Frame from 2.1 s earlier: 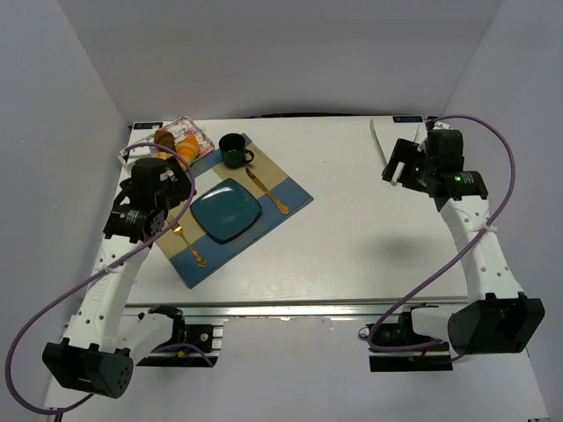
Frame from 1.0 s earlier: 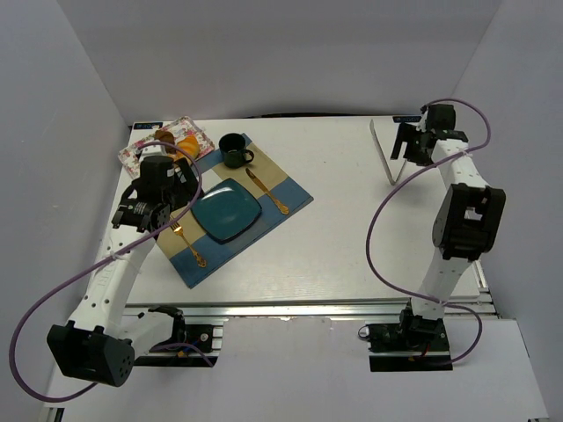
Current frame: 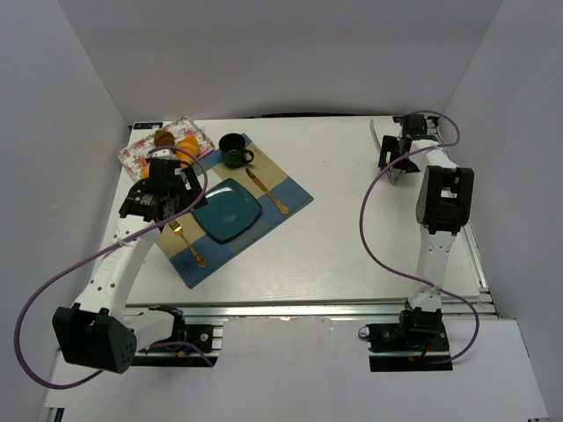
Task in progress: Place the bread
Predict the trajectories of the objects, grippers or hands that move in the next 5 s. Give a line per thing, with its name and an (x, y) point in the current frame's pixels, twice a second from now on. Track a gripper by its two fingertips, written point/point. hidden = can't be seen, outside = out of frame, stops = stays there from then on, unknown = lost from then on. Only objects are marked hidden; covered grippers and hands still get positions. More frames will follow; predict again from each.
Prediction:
metal tongs: (394, 151) (394, 151) (393, 150) (392, 149) (392, 149) (361, 144) (294, 147) (223, 153) (196, 172) (190, 172) (190, 169)
robot's left gripper: (170, 211)/(200, 199) (170, 211)/(200, 200) (171, 213)/(201, 203) (171, 213)/(201, 203) (172, 213)/(202, 203) (171, 204)/(201, 194) (140, 178)/(172, 161) (113, 176)/(147, 154) (108, 179)/(143, 157) (106, 194)/(141, 171) (108, 199)/(144, 177)
robot's right gripper: (383, 167)/(406, 171) (382, 161)/(405, 165) (380, 160)/(404, 164) (382, 158)/(401, 161) (386, 165)/(400, 167) (376, 145)/(394, 146) (304, 162)/(321, 158) (222, 168)/(238, 164) (190, 187)/(206, 184) (188, 189)/(203, 187) (189, 182)/(203, 181)

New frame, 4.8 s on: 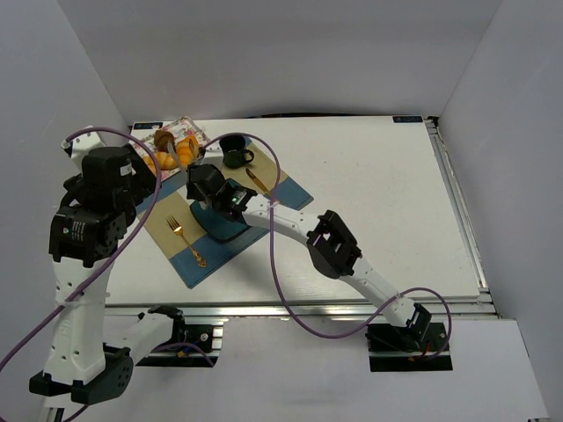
metal tongs: (189, 168) (194, 171) (195, 175) (195, 178) (195, 178) (193, 163) (202, 147) (223, 162) (239, 186) (249, 208) (254, 220)
golden croissant: (187, 150) (187, 150) (187, 150) (187, 151) (186, 151) (180, 133) (174, 111) (183, 133) (198, 170) (210, 197) (217, 209)
robot's left gripper: (108, 197)/(144, 175) (109, 202)/(144, 180) (109, 202)/(144, 180) (109, 204)/(144, 182) (109, 204)/(144, 182) (110, 200)/(145, 179) (107, 183)/(142, 160) (106, 165)/(140, 140) (114, 171)/(147, 147) stops
robot's right gripper: (188, 184)/(203, 183) (191, 184)/(205, 183) (194, 192)/(207, 191) (195, 192)/(205, 192) (197, 192)/(203, 192) (193, 178)/(200, 178) (200, 169)/(207, 168) (231, 167)/(238, 164) (250, 197)/(256, 194) (256, 220)/(260, 217) (261, 228)/(266, 225)

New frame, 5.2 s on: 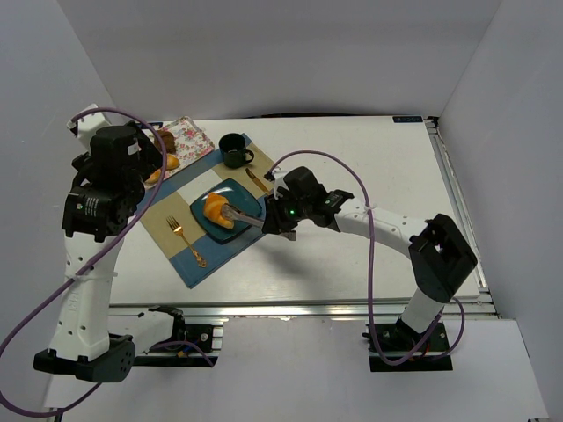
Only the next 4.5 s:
metal tongs: (255, 222) (255, 220) (258, 213) (311, 170) (389, 139) (395, 140) (393, 151) stops
robot's right gripper: (263, 231)/(268, 228) (262, 232)/(272, 226) (263, 227)/(275, 220) (310, 173)/(327, 171) (383, 145)/(400, 150) (385, 151)/(400, 156) (380, 163)/(402, 169) (389, 145)/(415, 154) (385, 154)/(411, 164) (386, 169)/(413, 179)

